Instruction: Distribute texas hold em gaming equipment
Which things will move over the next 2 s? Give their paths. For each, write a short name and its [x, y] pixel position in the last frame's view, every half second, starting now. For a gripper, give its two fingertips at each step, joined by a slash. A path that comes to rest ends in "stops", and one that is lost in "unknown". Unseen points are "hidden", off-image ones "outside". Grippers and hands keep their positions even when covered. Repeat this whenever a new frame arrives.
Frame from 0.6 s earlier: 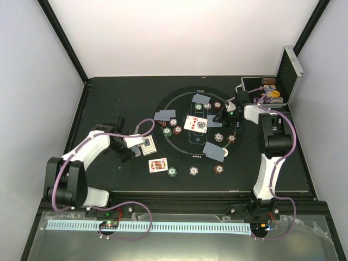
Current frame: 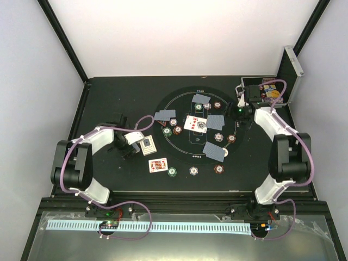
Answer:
left gripper: [134, 153]/[130, 143] [132, 152]/[128, 143] [135, 134]/[128, 125] [132, 134]/[121, 129] [129, 127]/[117, 125]
right gripper: [226, 114]/[228, 104] [229, 117]/[233, 105] [246, 132]/[251, 123] [246, 134]/[254, 127] [241, 123]/[248, 117]

